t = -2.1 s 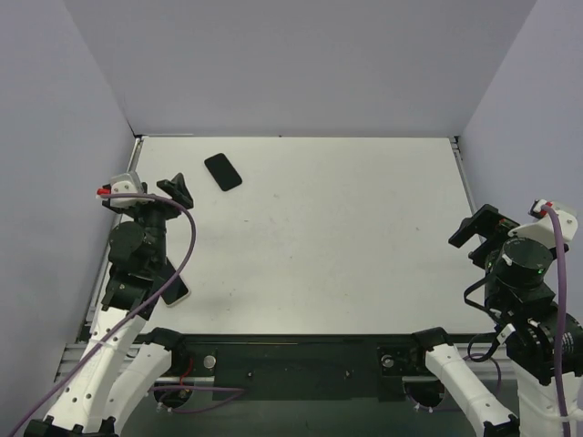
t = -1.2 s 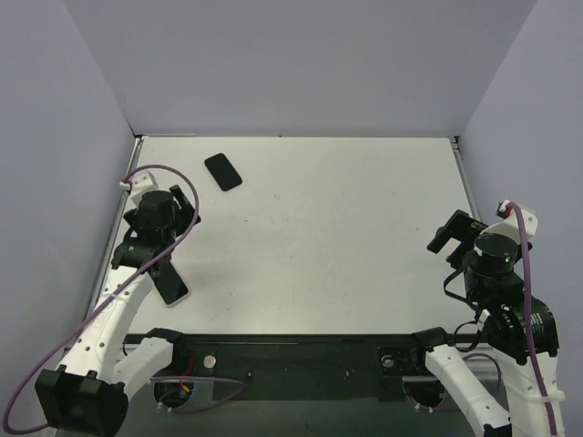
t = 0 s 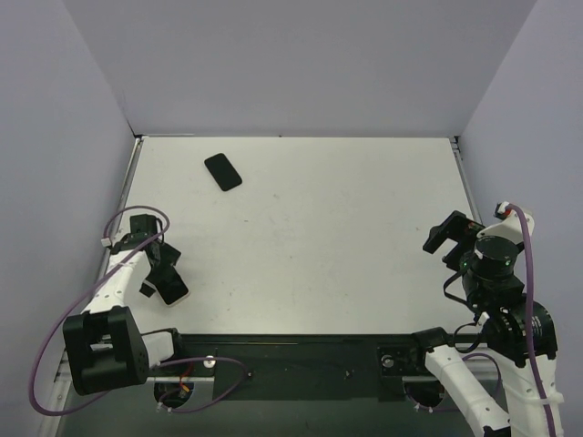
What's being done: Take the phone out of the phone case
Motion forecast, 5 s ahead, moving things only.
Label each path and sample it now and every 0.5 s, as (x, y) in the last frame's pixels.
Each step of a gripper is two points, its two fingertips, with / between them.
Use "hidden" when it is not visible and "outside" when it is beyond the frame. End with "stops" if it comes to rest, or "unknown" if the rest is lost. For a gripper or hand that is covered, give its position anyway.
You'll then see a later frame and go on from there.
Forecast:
black smartphone: (167, 280) (167, 280) (169, 277) (167, 280) (167, 280) (167, 280) (167, 280) (168, 276) (170, 274) (184, 265) (225, 248)
cream phone case: (167, 280) (167, 280) (169, 278) (167, 280) (167, 280) (167, 280) (167, 280) (168, 276) (170, 274) (184, 265) (225, 248)
robot's left gripper: (153, 290)/(172, 265) (162, 284)/(180, 260) (179, 271)/(198, 248) (164, 284)/(184, 260) (151, 291)/(172, 267) (151, 288)/(174, 267) (154, 286)/(177, 266) (155, 280)/(179, 265) (156, 276)/(180, 262) (164, 262)/(188, 246) (211, 239)/(235, 230)
robot's right gripper: (433, 229)/(473, 246) (434, 229)/(473, 247) (432, 229)/(471, 246) (428, 229)/(467, 246) (415, 228)/(454, 240) (403, 234)/(441, 238) (401, 237)/(439, 238) (401, 235)/(440, 236) (402, 232)/(441, 235) (391, 228)/(431, 234) (316, 255)/(346, 250)

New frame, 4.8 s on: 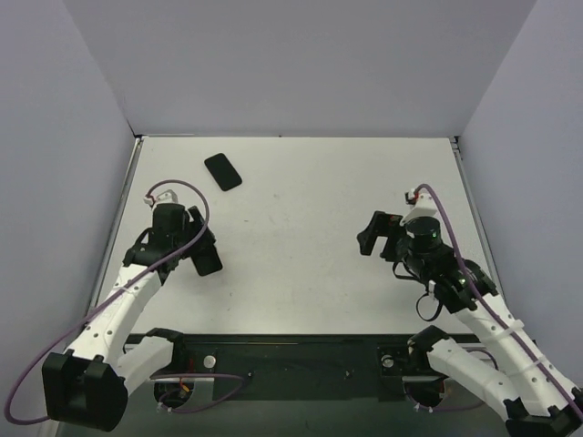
black smartphone: (203, 249) (257, 247) (271, 252) (281, 258) (293, 271) (298, 288) (297, 292) (290, 269) (281, 204) (302, 163) (308, 147)
cream phone case: (203, 249) (257, 247) (271, 252) (282, 258) (293, 271) (298, 288) (297, 292) (290, 269) (281, 204) (302, 163) (308, 147)
robot's left gripper: (187, 247)/(212, 235) (245, 244)/(267, 235) (265, 257)/(283, 241) (269, 259)/(284, 243) (256, 239)/(277, 236) (293, 244)/(303, 266) (300, 275)/(299, 293) (299, 276)/(298, 278) (280, 188)/(282, 188) (306, 147)/(306, 144) (309, 147)/(309, 144)
robot's right gripper: (358, 237)/(392, 239) (278, 272)/(303, 261) (278, 272)/(292, 266) (292, 267)/(295, 266) (320, 273)/(322, 272) (316, 290)/(318, 288) (309, 287)/(311, 285) (304, 272)/(305, 270) (325, 187)/(339, 196) (317, 145)/(320, 157) (319, 153)/(324, 165)

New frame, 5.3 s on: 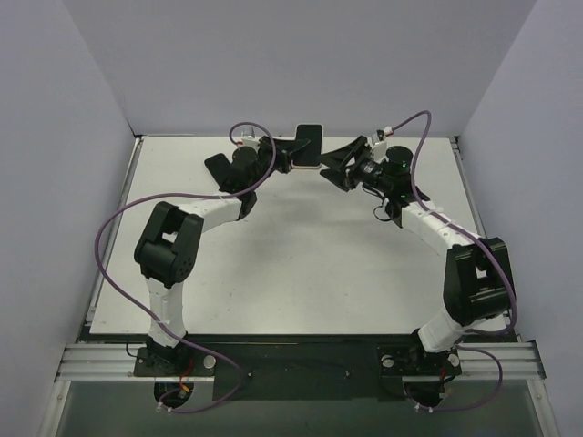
black smartphone: (308, 146) (305, 141) (298, 139) (296, 137) (298, 139) (303, 135) (307, 133) (308, 135) (306, 138) (305, 134) (304, 131)
cream phone case: (308, 146) (305, 141) (298, 139) (296, 137) (298, 139) (303, 135) (307, 133) (308, 135) (306, 138) (305, 134) (304, 131)
robot's left gripper: (308, 144)/(308, 141) (307, 137)/(307, 134) (302, 138)/(301, 135) (299, 134)/(298, 131) (302, 138)/(301, 134) (302, 129)/(301, 125) (312, 131)/(311, 128) (311, 130)/(309, 127) (310, 135)/(308, 131) (313, 133)/(311, 130) (312, 130)/(310, 127)
robot's right gripper: (317, 159)/(321, 171) (310, 155)/(310, 157) (295, 161)/(296, 162) (289, 166)/(291, 165) (283, 186)/(285, 184) (296, 197)/(314, 195) (301, 157)/(304, 160) (299, 161)/(299, 162) (295, 173)/(298, 171) (301, 172)/(305, 169) (306, 168)/(310, 167)

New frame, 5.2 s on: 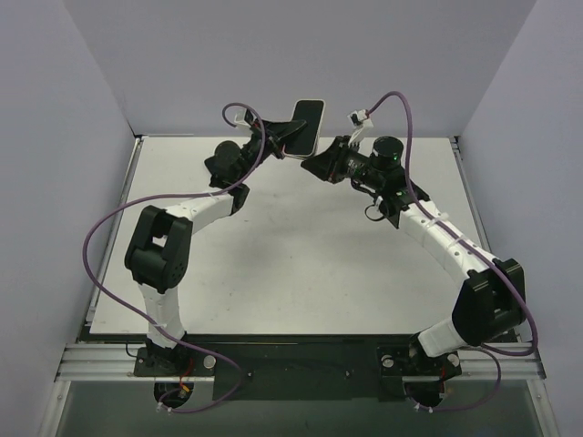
black smartphone: (303, 129) (304, 130) (321, 146) (312, 141) (313, 142) (311, 140) (309, 136) (306, 131) (303, 127) (307, 128) (315, 137)
cream phone case: (303, 129) (304, 130) (321, 146) (312, 141) (313, 142) (311, 140) (309, 136) (306, 132) (303, 128) (307, 129) (315, 139)
robot's left gripper: (309, 126)/(307, 122) (307, 126)/(306, 123) (324, 142)/(323, 138) (317, 137)/(316, 133) (317, 137)/(316, 134) (317, 135)/(316, 132) (314, 133)/(313, 129) (311, 130)/(311, 127) (308, 125)/(307, 122) (305, 159)/(305, 147) (301, 158)/(301, 151)
robot's right gripper: (304, 163)/(307, 162) (302, 164)/(303, 166) (319, 189)/(329, 196) (323, 163)/(326, 169) (315, 156)/(318, 162) (313, 157)/(316, 163) (307, 156)/(313, 162) (305, 152)/(310, 158) (303, 144)/(304, 146) (314, 142)/(314, 144) (320, 152)/(320, 154)

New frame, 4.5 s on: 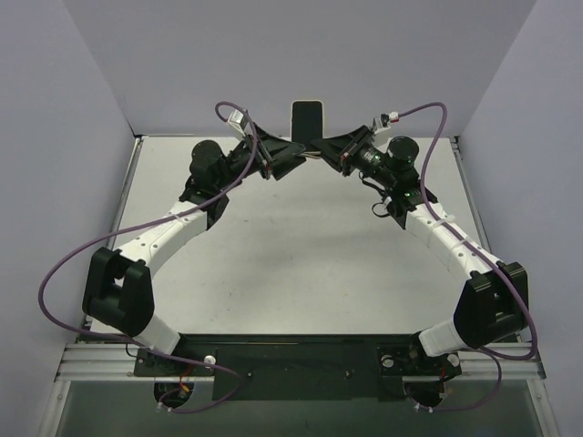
black smartphone: (307, 127) (315, 137) (322, 131) (319, 132) (318, 130) (314, 124) (307, 125) (306, 127) (302, 130) (293, 137) (285, 143)
cream phone case: (307, 129) (315, 139) (322, 133) (319, 135) (318, 132) (314, 126) (307, 126) (306, 128) (301, 131) (292, 139) (284, 146)
robot's left gripper: (305, 158)/(305, 147) (301, 158)/(301, 151) (299, 160)/(302, 151) (311, 161)/(313, 154) (311, 155)/(311, 154) (311, 150)/(311, 149) (305, 148)/(304, 149) (303, 156)/(302, 157) (301, 157)/(301, 160) (300, 161)/(300, 165) (305, 184)/(305, 185)
robot's right gripper: (313, 142)/(314, 144) (320, 152)/(320, 154) (328, 147)/(327, 149) (325, 149)/(325, 151) (322, 152)/(322, 154) (320, 145)/(320, 146) (316, 143)/(314, 146) (316, 149)/(314, 152) (314, 150)/(312, 153) (311, 152)/(309, 155) (303, 156)/(302, 158)

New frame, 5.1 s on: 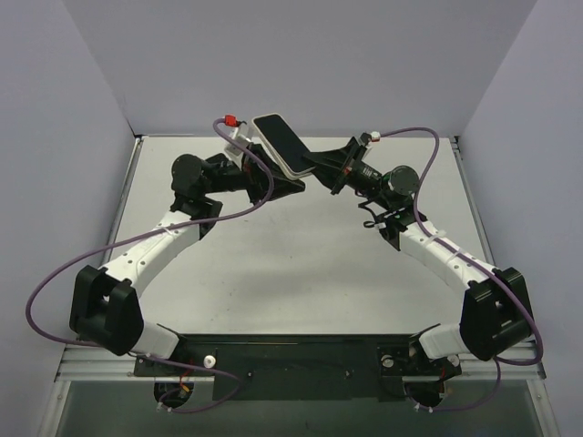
black smartphone: (284, 144) (290, 139) (296, 134) (298, 132) (300, 132) (308, 130) (306, 137) (302, 148) (302, 163) (290, 181) (259, 211)
cream phone case: (282, 147) (289, 141) (295, 136) (297, 134) (299, 135) (306, 133) (294, 132) (263, 136) (197, 165) (179, 170) (172, 180)
robot's left gripper: (304, 185)/(304, 187) (290, 173)/(296, 192) (291, 164)/(299, 171) (295, 157)/(301, 161) (295, 160)/(301, 163) (301, 159)/(304, 160) (296, 164)/(297, 164) (273, 159)/(276, 158) (205, 184)/(207, 182) (178, 182)/(180, 180) (166, 196)/(171, 193)
robot's right gripper: (303, 156)/(302, 158) (312, 147)/(311, 150) (313, 147)/(312, 149) (314, 146)/(313, 148) (315, 146)/(314, 148) (318, 149)/(317, 151) (316, 154)/(316, 156) (312, 162)/(312, 164) (313, 177)/(313, 179) (300, 193)/(301, 195) (266, 221)/(267, 223)

